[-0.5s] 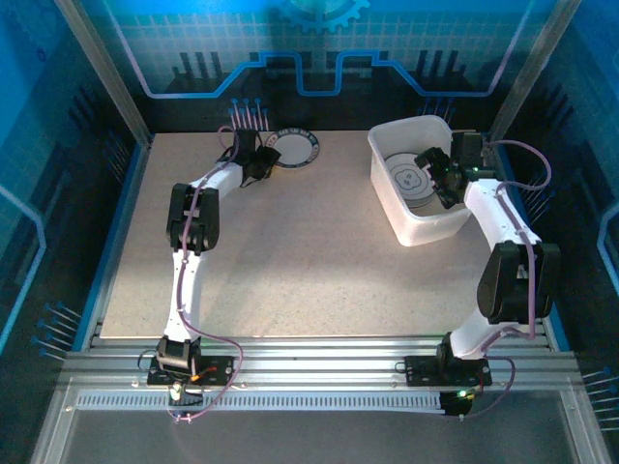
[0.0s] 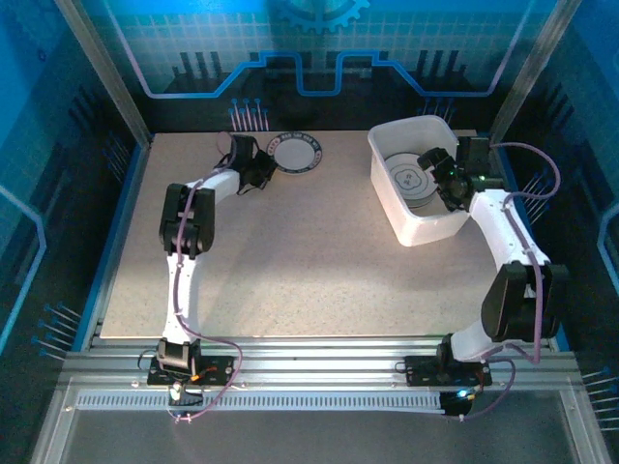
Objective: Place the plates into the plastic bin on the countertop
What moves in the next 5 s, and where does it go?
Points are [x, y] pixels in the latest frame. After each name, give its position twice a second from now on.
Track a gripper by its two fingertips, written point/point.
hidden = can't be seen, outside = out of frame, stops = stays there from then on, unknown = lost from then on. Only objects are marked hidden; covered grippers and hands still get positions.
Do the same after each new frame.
white plate with dark lettered rim: [294, 153] [310, 149] [326, 145] [344, 145] [370, 154] [405, 158] [426, 165] [416, 173] [412, 177] stops
robot's left gripper: [275, 168]/[275, 168] [274, 161]/[274, 161] [291, 149]/[291, 148] [313, 158]/[313, 158] [327, 166]/[328, 166] [328, 147]/[337, 133] [318, 156]/[330, 141] [318, 165]/[330, 149] [316, 171]/[329, 155] stops
robot's right gripper: [425, 164]/[443, 192] [408, 159]/[426, 185] [369, 171]/[385, 192] [367, 162]/[379, 181] [376, 166]/[377, 166] [434, 170]/[434, 172] [438, 177]/[438, 178] [422, 182]/[425, 187] [418, 161]/[438, 187] [444, 156]/[473, 175] [460, 164]/[493, 175]

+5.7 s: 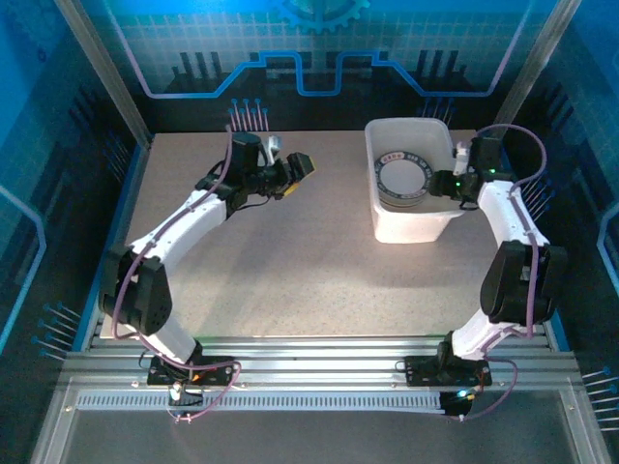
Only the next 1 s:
white plastic bin: [413, 179] [406, 178] [399, 178]
robot's left gripper: [298, 182]/[314, 168] [223, 192]/[246, 180] [186, 227]/[216, 215]
robot's right gripper: [434, 186]/[456, 190] [412, 193]/[446, 195] [440, 244]/[478, 252]

